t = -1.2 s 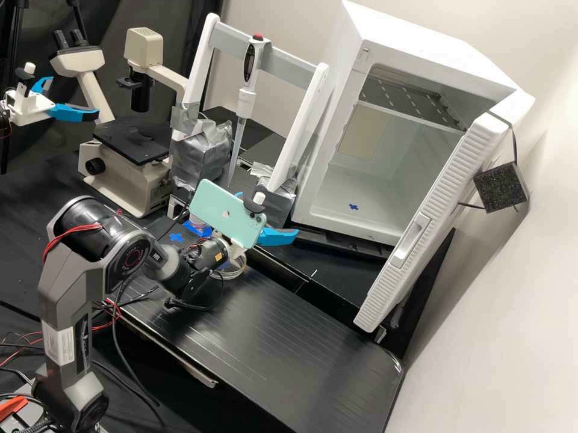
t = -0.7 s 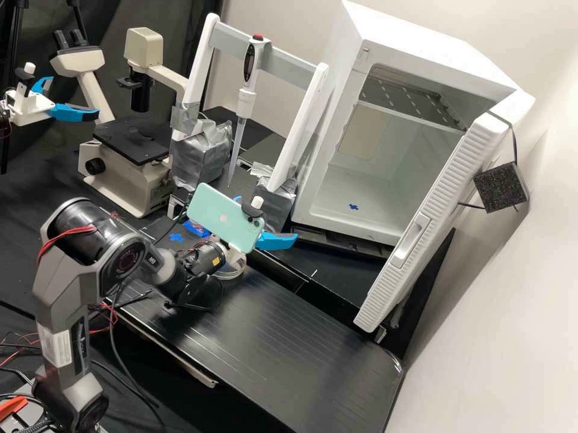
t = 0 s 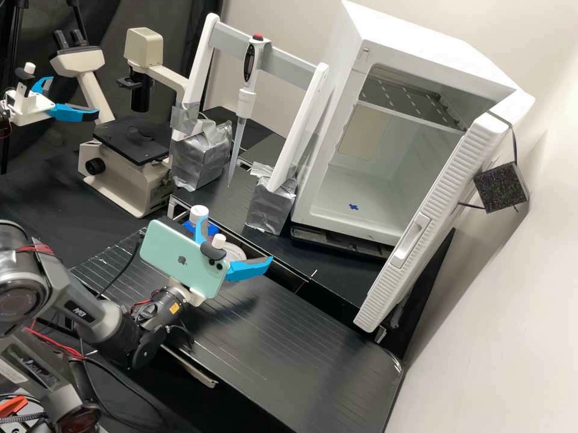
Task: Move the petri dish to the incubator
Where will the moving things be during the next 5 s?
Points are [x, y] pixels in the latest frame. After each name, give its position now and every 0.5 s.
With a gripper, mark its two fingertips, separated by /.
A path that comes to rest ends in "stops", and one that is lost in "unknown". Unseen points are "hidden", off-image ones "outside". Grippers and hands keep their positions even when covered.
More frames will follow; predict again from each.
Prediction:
clear petri dish: [225, 260] [225, 260] [225, 260] [225, 260] [225, 260] [225, 260] [225, 259] [226, 257] [227, 256] [254, 254] [305, 245]
robot's right gripper: [269, 265]/[205, 224] [262, 265]/[197, 227] [256, 272]/[191, 236] [254, 272]/[188, 239] [250, 265]/[201, 240] [251, 265]/[203, 239] [251, 265]/[204, 238] [252, 266]/[204, 240] [252, 262]/[204, 235] [273, 270]/[228, 238] [345, 256]/[306, 216]

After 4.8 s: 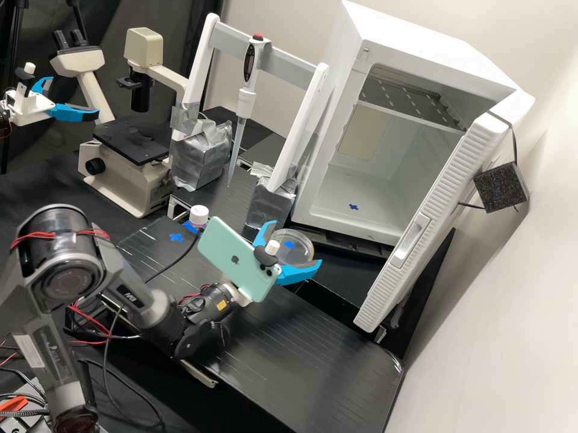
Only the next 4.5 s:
clear petri dish: [293, 250] [324, 238] [355, 226] [376, 212] [363, 198] [359, 207] stops
robot's right gripper: [317, 265]/[275, 227] [376, 239]/[339, 200] [395, 227]/[359, 193] [401, 222]/[366, 191] [387, 205]/[349, 177] [384, 215]/[348, 187] [389, 222]/[339, 185] [381, 223]/[330, 186] [380, 243]/[329, 201] [368, 271]/[314, 219]

